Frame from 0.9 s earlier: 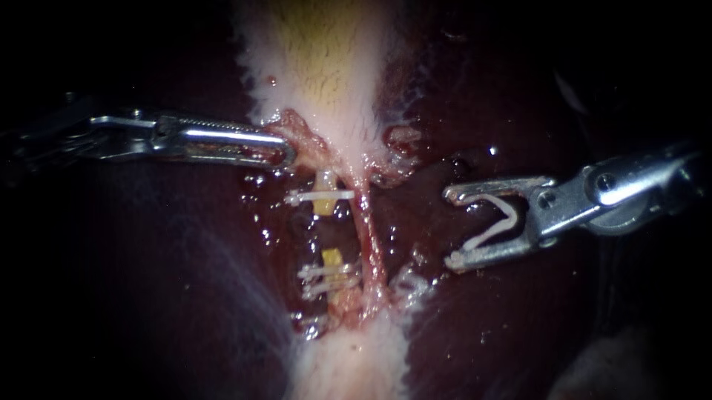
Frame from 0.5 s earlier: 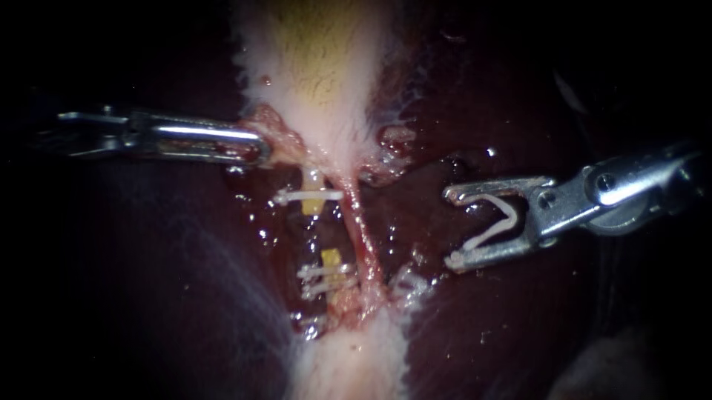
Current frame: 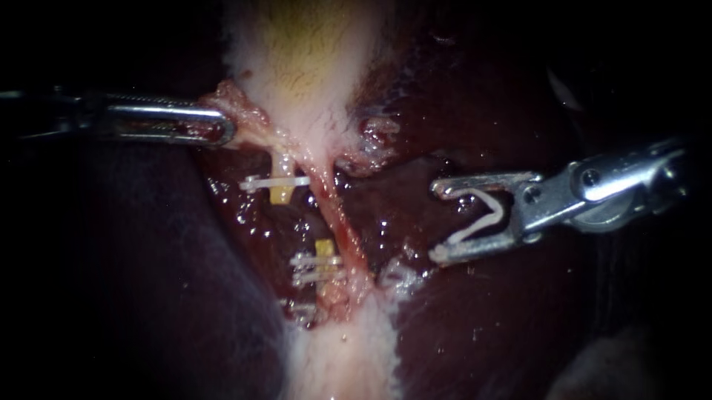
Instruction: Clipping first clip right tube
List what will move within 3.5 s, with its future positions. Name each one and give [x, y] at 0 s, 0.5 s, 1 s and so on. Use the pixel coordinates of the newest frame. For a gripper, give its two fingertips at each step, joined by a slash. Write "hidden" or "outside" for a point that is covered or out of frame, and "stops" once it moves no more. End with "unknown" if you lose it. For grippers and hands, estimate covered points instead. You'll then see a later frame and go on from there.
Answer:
white surgical clip: [475, 214] [418, 234] [388, 253] [357, 272] [338, 287] [341, 309] [342, 310] [339, 294]
red tissue tube: [338, 226] [339, 227] [334, 227] [329, 228] [326, 231] [324, 246] [324, 247] [326, 239]
right gripper: [433, 187]/[431, 257] [378, 212]/[376, 276] [352, 233]/[346, 294] [325, 253]/[316, 313] [305, 267]/[299, 324] [308, 290]/[300, 351] [309, 296]/[301, 346] [307, 292]/[305, 309]

